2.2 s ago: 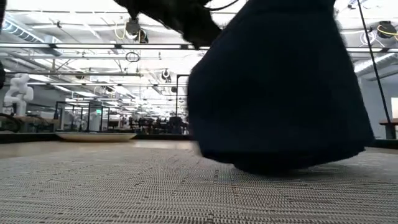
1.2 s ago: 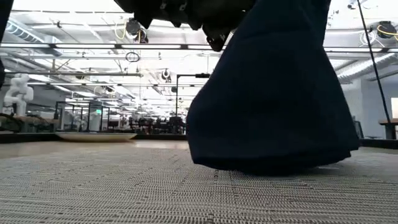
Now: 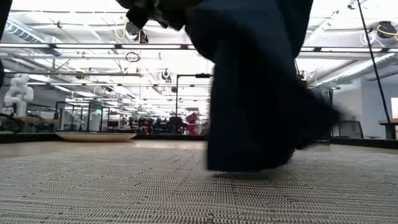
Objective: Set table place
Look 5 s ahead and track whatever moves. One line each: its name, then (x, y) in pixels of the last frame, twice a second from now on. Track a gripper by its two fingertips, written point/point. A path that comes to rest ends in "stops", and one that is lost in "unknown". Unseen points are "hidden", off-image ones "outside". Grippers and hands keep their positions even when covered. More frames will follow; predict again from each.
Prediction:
dark blue cloth napkin: (260, 84) (247, 83) (235, 82) (226, 86) (227, 101) (236, 117) (244, 133) (247, 134) (245, 138) stops
left gripper: (218, 16)/(210, 28) (201, 28)/(192, 38) (184, 39)/(175, 47) (163, 44)/(152, 50) (147, 46)/(136, 49) (148, 57)/(142, 60) (150, 68)/(147, 70) (158, 67)/(155, 69) (159, 69)/(156, 71) (157, 67)/(154, 69) (152, 64)/(149, 66)
right gripper: outside outside outside (236, 22)/(240, 23) (234, 54)/(238, 55) (237, 86)/(242, 87) (241, 119)/(246, 119) (238, 125)/(245, 126) (222, 114)/(232, 120) (215, 120)/(222, 124) (221, 135)/(225, 135)

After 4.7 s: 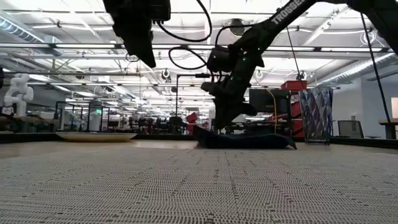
dark blue cloth napkin: (244, 140) (245, 140) (280, 141) (280, 141) (279, 141) (269, 141) (266, 141) (266, 141) (266, 141) (260, 142) (258, 142)
left gripper: (155, 66)/(152, 68) (150, 62)/(147, 64) (147, 66)/(144, 68) (142, 70)/(139, 71) (141, 70)/(138, 72) (145, 68)/(141, 70) (149, 66)/(145, 68) (153, 64)/(149, 66) (153, 63)/(150, 65) (161, 58)/(158, 60) (193, 79)/(190, 80)
right gripper: (216, 129)/(220, 129) (224, 139)/(228, 139) (257, 137)/(261, 137) (247, 132)/(251, 132) (244, 137)/(248, 137) (211, 133)/(216, 134) (222, 133)/(227, 134) (246, 135)/(250, 135) (246, 138)/(250, 138) (217, 131)/(222, 131) (242, 87)/(246, 88)

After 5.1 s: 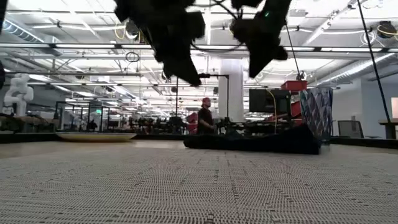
dark blue cloth napkin: (258, 142) (258, 142) (258, 142) (221, 140) (199, 139) (198, 139) (198, 139) (198, 139) (198, 139) (200, 139) (206, 139)
left gripper: (201, 84)/(197, 86) (205, 107)/(201, 110) (208, 123)/(205, 125) (171, 133)/(166, 134) (148, 138)/(143, 139) (149, 136)/(144, 136) (150, 134)/(146, 134) (152, 136)/(143, 137) (153, 138)/(140, 140) (150, 140)/(144, 140) (157, 135)/(153, 136)
right gripper: (249, 77)/(253, 78) (285, 56)/(289, 58) (284, 70)/(288, 72) (281, 72)/(285, 74) (278, 73)/(283, 75) stops

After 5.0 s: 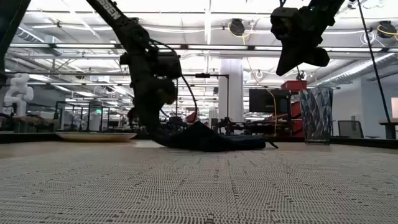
dark blue cloth napkin: (206, 139) (209, 124) (203, 134) (187, 137) (185, 137) (184, 138) (182, 138) (180, 138) (183, 138) stops
left gripper: (157, 135)/(153, 136) (179, 78)/(176, 80) (177, 103)/(173, 105) (143, 118)/(139, 118) (141, 123)/(137, 123) (139, 127)/(135, 128) (134, 131)/(130, 131) (128, 131)/(124, 132) (132, 129)/(128, 130) (136, 127)/(132, 128) (138, 123)/(134, 124)
right gripper: (276, 73)/(280, 75) (275, 73)/(280, 75) (269, 75)/(274, 77) (253, 121)/(259, 121) (242, 127)/(247, 128) (231, 134)/(235, 135) (214, 127)/(218, 129) (196, 107)/(199, 110) (207, 117)/(209, 120) (217, 128)/(220, 130) (221, 131)/(224, 133)

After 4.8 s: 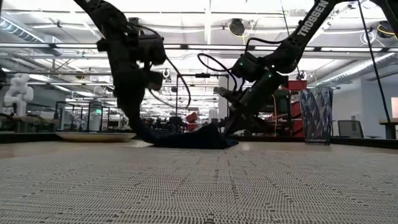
dark blue cloth napkin: (188, 138) (183, 137) (178, 135) (178, 135) (189, 133) (184, 135) (180, 137) stops
left gripper: (138, 126)/(134, 127) (137, 118)/(134, 119) (137, 111)/(133, 112) (139, 110)/(135, 111) (136, 107)/(132, 108) (139, 113)/(135, 114) (139, 120)/(135, 122) (141, 116)/(135, 122) (146, 101)/(138, 112) (147, 101)/(140, 110) (156, 94)/(150, 105)
right gripper: (223, 134)/(226, 136) (218, 126)/(221, 128) (213, 119)/(216, 120) (211, 133)/(215, 134) (238, 140)/(243, 140) (234, 140)/(239, 140) (232, 140)/(237, 140) (232, 140)/(237, 140) (227, 130)/(232, 130) (234, 130)/(238, 131) (229, 127)/(233, 128)

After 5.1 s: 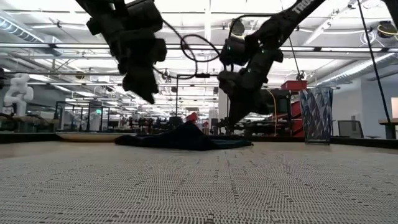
dark blue cloth napkin: (183, 139) (183, 139) (183, 139) (183, 139) (183, 139) (182, 135) (180, 124) (168, 130) (157, 127) (149, 128) (146, 129)
left gripper: (158, 93)/(153, 104) (174, 102)/(168, 110) (189, 110)/(184, 116) (194, 117)/(189, 120) (193, 122)/(189, 124) (188, 112)/(185, 114) (181, 83)/(178, 85) (144, 90)/(141, 90) (119, 73)/(115, 73) (105, 79)/(101, 79) (102, 86)/(98, 86)
right gripper: (228, 126)/(231, 127) (253, 113)/(257, 114) (278, 100)/(282, 101) (290, 95)/(294, 96) (293, 95)/(297, 97) (293, 96)/(298, 97) (289, 94)/(293, 96) (286, 93)/(291, 95) (283, 93)/(287, 95) (265, 106)/(270, 108) (239, 122)/(243, 123)

